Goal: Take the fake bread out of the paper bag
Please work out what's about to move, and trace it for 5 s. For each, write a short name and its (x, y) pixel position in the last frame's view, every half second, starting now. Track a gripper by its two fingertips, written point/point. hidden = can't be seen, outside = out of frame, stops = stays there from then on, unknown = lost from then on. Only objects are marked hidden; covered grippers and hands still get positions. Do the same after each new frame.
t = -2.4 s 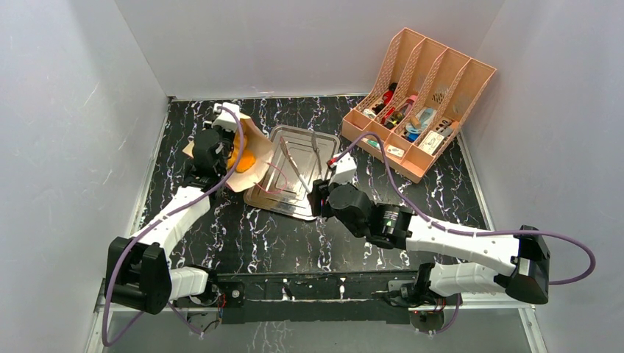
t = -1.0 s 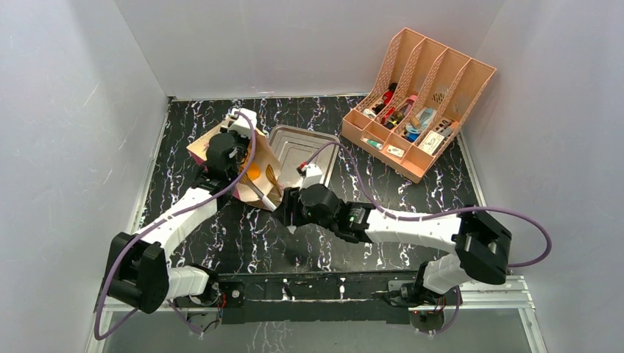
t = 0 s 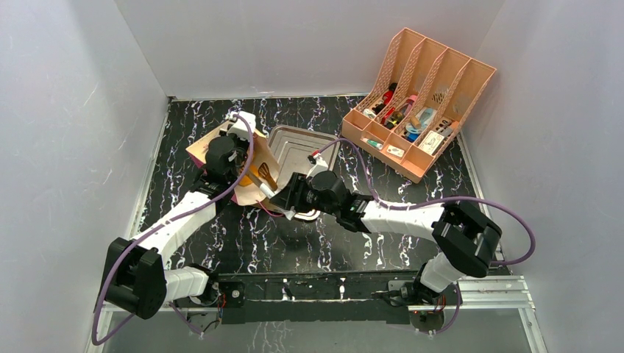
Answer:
metal tongs: (268, 187) (268, 187) (268, 186) (266, 191) (263, 197) (269, 203) (272, 205) (272, 205) (269, 203) (268, 201) (273, 204)
robot's left gripper: (235, 133)/(235, 133) (235, 133)/(235, 133) (235, 133)/(235, 133) (235, 133)/(235, 133) (239, 138)/(239, 138) (251, 150)/(251, 150) stops
robot's right gripper: (271, 201)/(279, 202) (272, 200)/(281, 200) (273, 199)/(281, 200) (271, 195)/(278, 195) (263, 214)/(271, 213) (270, 223)/(278, 221) (268, 220)/(276, 218) (269, 219)/(277, 217) (264, 218)/(276, 214) (265, 215)/(269, 214) (274, 221)/(281, 218)

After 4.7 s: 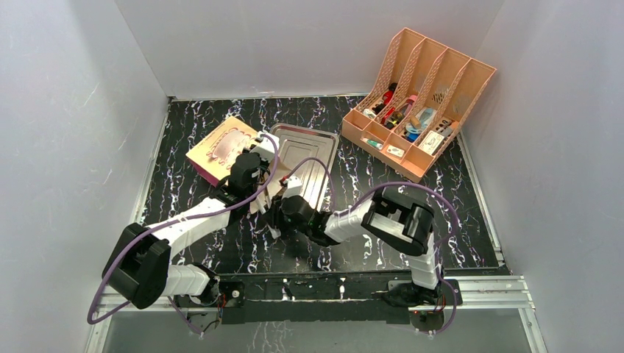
metal tongs: (268, 201) (274, 204) (272, 200) (271, 193) (270, 189) (268, 185) (267, 182) (266, 181) (269, 182) (277, 186) (276, 188)
robot's right gripper: (266, 215)/(270, 214) (275, 221)/(281, 219) (272, 215)/(279, 213) (269, 215)/(279, 212) (270, 213)/(280, 209) (269, 201)/(279, 197) (270, 197)/(280, 194) (268, 192)/(280, 188) (270, 194)/(278, 190) (275, 198)/(283, 195) (280, 197)/(288, 195)

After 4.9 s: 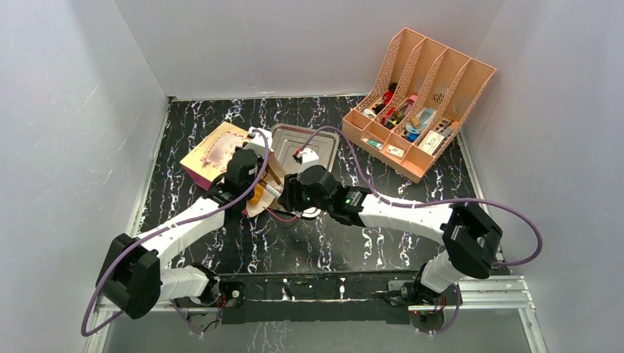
metal tongs: (276, 186) (274, 194) (272, 201) (271, 206) stops
robot's right gripper: (279, 200)/(287, 198) (275, 215)/(286, 211) (275, 220)/(285, 214) (279, 225)/(288, 218) (277, 224)/(286, 218) (270, 228)/(282, 219) (265, 232)/(289, 215) (277, 226)/(285, 219) (271, 228)/(287, 214) (273, 232)/(293, 213) (272, 233)/(287, 217)

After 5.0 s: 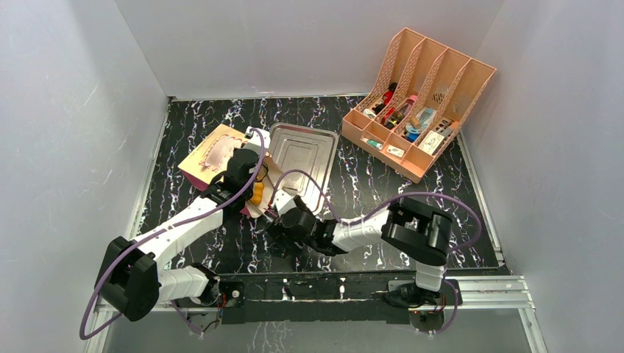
paper bag: (231, 170) (231, 170) (231, 170) (231, 170) (231, 170) (231, 170) (231, 170) (230, 170) (229, 171) (215, 175) (209, 179)
fake croissant: (255, 189) (255, 189) (255, 189) (256, 189) (256, 189) (256, 189) (257, 189) (260, 184) (264, 179) (287, 170) (292, 155)
metal tongs: (268, 208) (269, 208) (274, 210) (277, 213) (275, 212) (272, 211) (270, 209) (276, 207) (282, 204) (299, 196) (301, 184)
robot's left gripper: (244, 158)/(244, 158) (244, 158)/(244, 158) (244, 158)/(244, 158) (244, 157)/(244, 157) (244, 158)/(244, 158) (244, 158)/(244, 158) (244, 158)/(244, 158) (244, 158)/(244, 158) (238, 156)/(238, 156) (216, 155)/(216, 155) (214, 158)/(214, 158)
robot's right gripper: (274, 234)/(291, 216) (275, 231)/(286, 220) (280, 228)/(288, 220) (282, 234)/(291, 225) (280, 231)/(289, 222) (275, 227)/(284, 219) (276, 227)/(283, 221) (277, 226)/(283, 221) (297, 224)/(304, 219) (315, 219)/(323, 215) (299, 187)/(308, 185)

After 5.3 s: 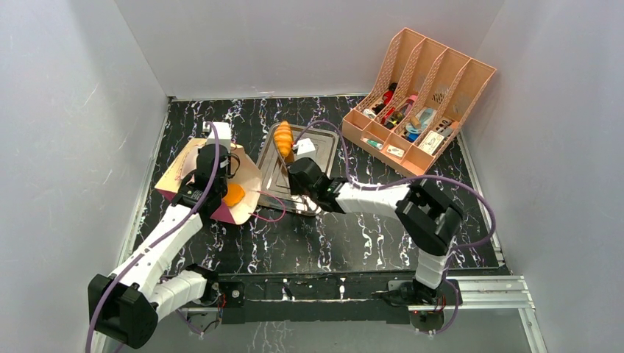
metal tongs: (291, 172) (288, 177) (290, 179) (293, 182) (297, 188) (292, 211) (277, 226) (265, 222) (259, 217) (256, 216) (253, 215)
robot's left gripper: (216, 159)/(216, 159) (216, 159)/(216, 159) (216, 159)/(216, 159) (216, 159)/(216, 159) (218, 160)/(218, 160) (220, 162)/(220, 162) (222, 164)/(222, 164) (225, 165)/(225, 165) (229, 167)/(229, 167) stops
robot's right gripper: (291, 181)/(299, 179) (286, 185)/(294, 183) (287, 189)/(297, 187) (295, 196)/(304, 193) (303, 210)/(311, 206) (302, 236)/(310, 230) (288, 254)/(295, 246) (278, 247)/(287, 237) (274, 240)/(282, 230) (271, 241)/(279, 231) (266, 237)/(274, 228)

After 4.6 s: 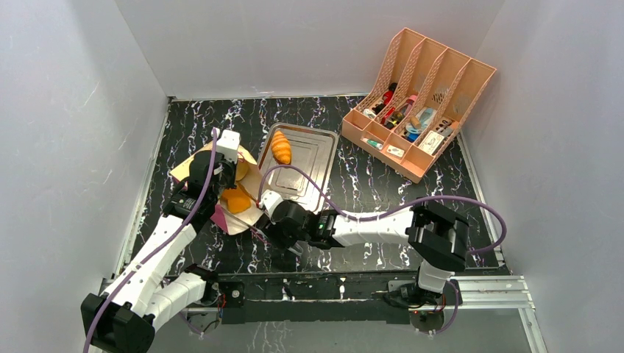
paper bag: (220, 186) (220, 186) (221, 186) (221, 186) (221, 186) (221, 185) (222, 184) (222, 181) (221, 178) (223, 171) (219, 172)
orange fake bread slice: (235, 200) (234, 200) (237, 199) (239, 201) (239, 201) (239, 200) (243, 200) (247, 200) (246, 193) (237, 175) (241, 175)
metal tongs: (255, 216) (253, 215) (255, 214) (256, 214) (255, 215) (254, 213) (258, 208) (266, 206) (264, 200) (257, 181) (262, 177)
robot's left gripper: (232, 166)/(232, 166) (232, 166)/(232, 166) (232, 167)/(232, 167) (233, 167)/(233, 167) (234, 168)/(234, 168) (235, 168)/(235, 168) (236, 169)/(236, 169) (234, 167)/(234, 167) (229, 158)/(229, 158) (221, 146)/(221, 146) (217, 153)/(217, 153)
robot's right gripper: (271, 241)/(279, 231) (266, 237)/(275, 228) (270, 241)/(279, 232) (271, 238)/(281, 230) (270, 240)/(279, 232) (267, 237)/(275, 231) (268, 226)/(276, 220) (279, 227)/(287, 221) (277, 215)/(285, 208) (270, 194)/(279, 188) (285, 192)/(294, 186)

